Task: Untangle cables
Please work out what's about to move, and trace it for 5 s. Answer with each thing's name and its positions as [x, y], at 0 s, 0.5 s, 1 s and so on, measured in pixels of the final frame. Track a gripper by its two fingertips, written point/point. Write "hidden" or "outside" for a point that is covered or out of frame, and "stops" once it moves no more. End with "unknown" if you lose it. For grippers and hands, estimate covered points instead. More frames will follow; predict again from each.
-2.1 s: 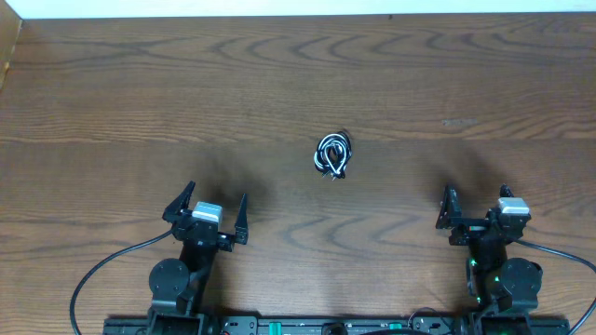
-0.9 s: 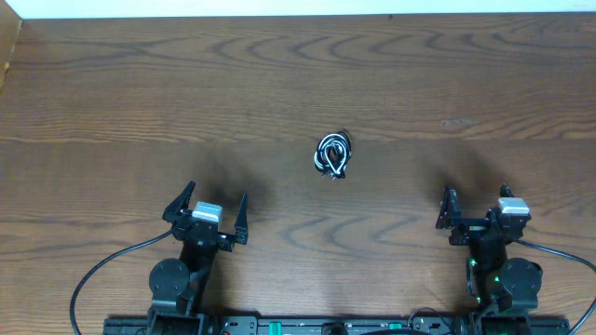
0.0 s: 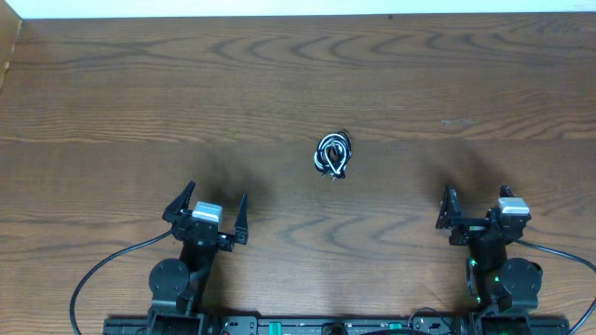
robot's left gripper: [198, 186]/[246, 200] [198, 186]/[246, 200] [200, 190]/[246, 200] [203, 209]/[247, 216] [201, 215]/[245, 219] [198, 194]/[244, 194] [210, 208]/[254, 206] [212, 205]/[255, 204] [213, 198]/[256, 197] [219, 199]/[261, 196] [220, 201]/[261, 197]
robot's right gripper: [448, 186]/[499, 187] [448, 186]/[499, 187] [448, 185]/[497, 188] [443, 188]/[491, 191] [439, 182]/[485, 186] [435, 170]/[482, 174] [437, 167]/[485, 169] [431, 171]/[478, 172] [412, 160]/[453, 158] [387, 142]/[429, 139] [350, 127]/[379, 128]

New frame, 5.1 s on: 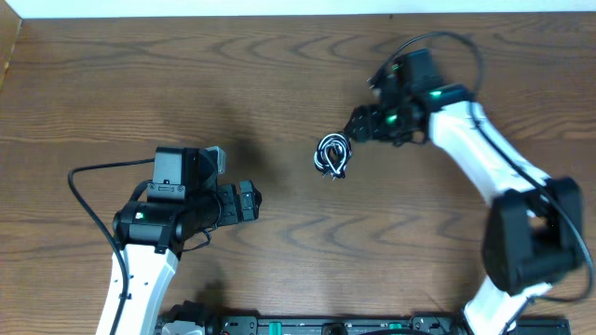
white cable: [332, 154] [329, 163] [326, 172] [315, 179] [310, 184] [307, 196] [305, 211] [310, 209] [312, 206] stops
black cable: [334, 154] [332, 164] [328, 173] [317, 181] [310, 186] [304, 197] [303, 212] [309, 211] [307, 210] [307, 209] [311, 206]
robot's left gripper: [220, 201]/[261, 197] [220, 201]/[261, 197] [253, 185]/[283, 186] [288, 177]/[310, 181] [298, 181]/[300, 181] [295, 188]/[296, 188] [299, 206]/[300, 206] [304, 198]/[306, 199] [302, 187]/[312, 192] [299, 186]/[309, 191] [301, 193]/[302, 194]
robot's right gripper: [345, 133]/[371, 134] [341, 174]/[341, 174] [334, 170]/[334, 170] [317, 174]/[317, 174] [338, 183]/[342, 182] [348, 186]/[356, 184] [317, 187]/[326, 183] [316, 194]/[316, 194] [324, 193]/[324, 193] stops

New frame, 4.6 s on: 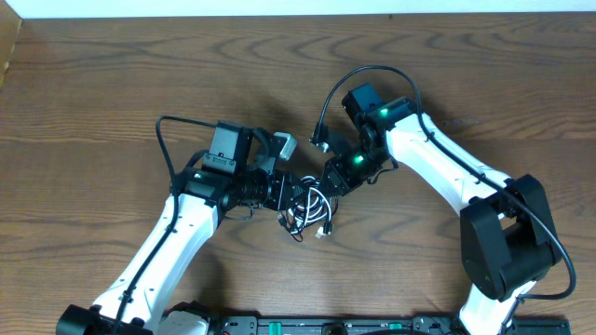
white cable: [310, 207] [315, 204] [373, 188] [358, 191] [324, 197] [315, 198] [320, 195] [322, 192] [318, 187] [313, 182] [308, 189]
black cable: [306, 209] [312, 206] [369, 188] [357, 189] [327, 195] [318, 197] [323, 196] [324, 193] [318, 187] [313, 181] [309, 194]
robot's left gripper: [299, 188]/[308, 192] [300, 193]/[301, 193] [252, 173]/[254, 173] [266, 182]/[270, 182] [291, 184]/[305, 187] [301, 186]/[316, 190] [305, 186]/[309, 187] [297, 186]/[298, 186] [259, 167]/[261, 167] [300, 170]/[301, 170] [308, 178]/[309, 178]
robot's right gripper: [319, 194]/[319, 194] [335, 195]/[335, 195] [413, 178]/[413, 178] [340, 184]/[340, 184] [329, 188]/[329, 188] [329, 188]/[329, 188] [338, 191]/[338, 191] [375, 187]/[375, 187] [419, 177]/[419, 177] [319, 182]/[335, 175] [303, 171]/[307, 169]

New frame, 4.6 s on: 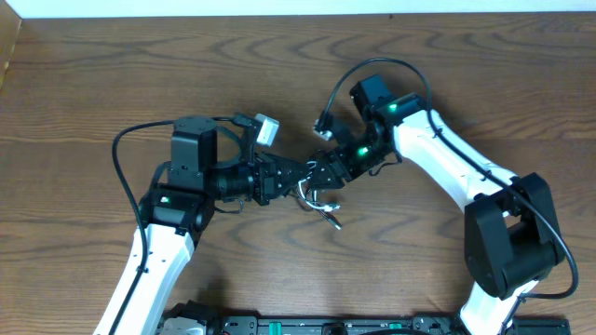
white cable: [312, 187] [307, 190] [301, 192] [299, 197] [299, 198] [298, 200] [300, 203] [306, 206] [330, 208] [364, 199] [359, 193]
black cable: [315, 190] [308, 196] [302, 201] [299, 206] [299, 207] [300, 208] [304, 211] [308, 213] [332, 211] [374, 197] [371, 188]
robot's left gripper: [305, 172]/[306, 173] [311, 180]/[311, 181] [302, 185]/[303, 186] [282, 194]/[295, 197] [269, 193]/[289, 194] [273, 192]/[293, 191] [288, 197]/[289, 197] [289, 203]/[291, 203] [295, 206]/[296, 206] [248, 172]/[249, 172] [238, 171]/[250, 168]
robot's right gripper: [311, 185]/[325, 177] [307, 165]/[309, 164] [325, 176]/[326, 176] [359, 170]/[366, 170] [323, 157]/[336, 157] [308, 195]/[324, 191] [322, 207]/[335, 204] [309, 204]/[322, 202] [375, 213]/[375, 213] [427, 197]/[427, 197] [390, 194]/[390, 194]

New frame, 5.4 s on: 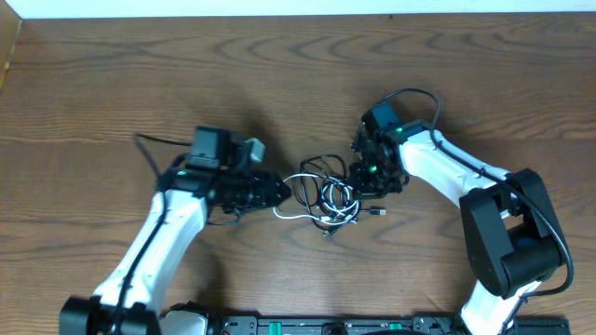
robot's left gripper: [271, 196]/[291, 193] [288, 224]/[309, 215] [287, 227]/[306, 218] [280, 226]/[301, 220] [294, 220]/[314, 212] [294, 220]/[314, 213] [297, 218]/[313, 213] [301, 216]/[306, 214] [302, 211]/[306, 210] [296, 207]/[304, 204] [295, 207]/[296, 206]

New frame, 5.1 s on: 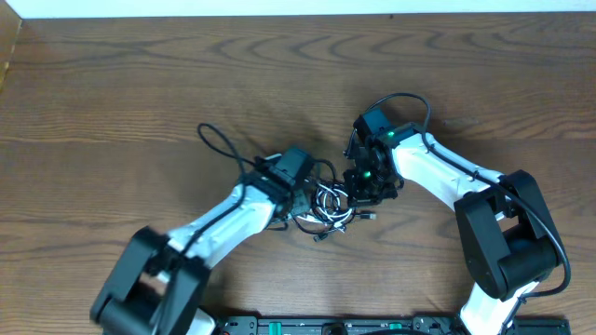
white cable: [322, 201] [303, 187] [274, 169] [260, 171] [282, 194] [288, 200] [290, 201] [297, 198] [305, 183] [313, 191] [319, 196]
black cable: [326, 199] [315, 190] [324, 196] [319, 198] [321, 198] [313, 197] [313, 196] [320, 199] [321, 197] [325, 202] [328, 205]
robot's left gripper: [290, 206]/[291, 205] [259, 176]/[261, 176] [200, 144]/[201, 144] [173, 131]/[174, 130] [190, 177]/[207, 155] [250, 174]/[275, 166] [280, 193]/[305, 186] [307, 187]/[310, 186] [317, 171]/[318, 171] [317, 184]/[318, 184] [300, 214]/[301, 214]
robot's right gripper: [351, 205]/[351, 205] [374, 210]/[374, 210] [386, 207]/[386, 207] [390, 207]/[390, 207] [396, 204]/[396, 204] [348, 183]/[362, 181] [347, 175]/[364, 174] [351, 178]/[368, 176] [340, 181]/[356, 178] [341, 173]/[341, 173] [380, 174]/[380, 174]

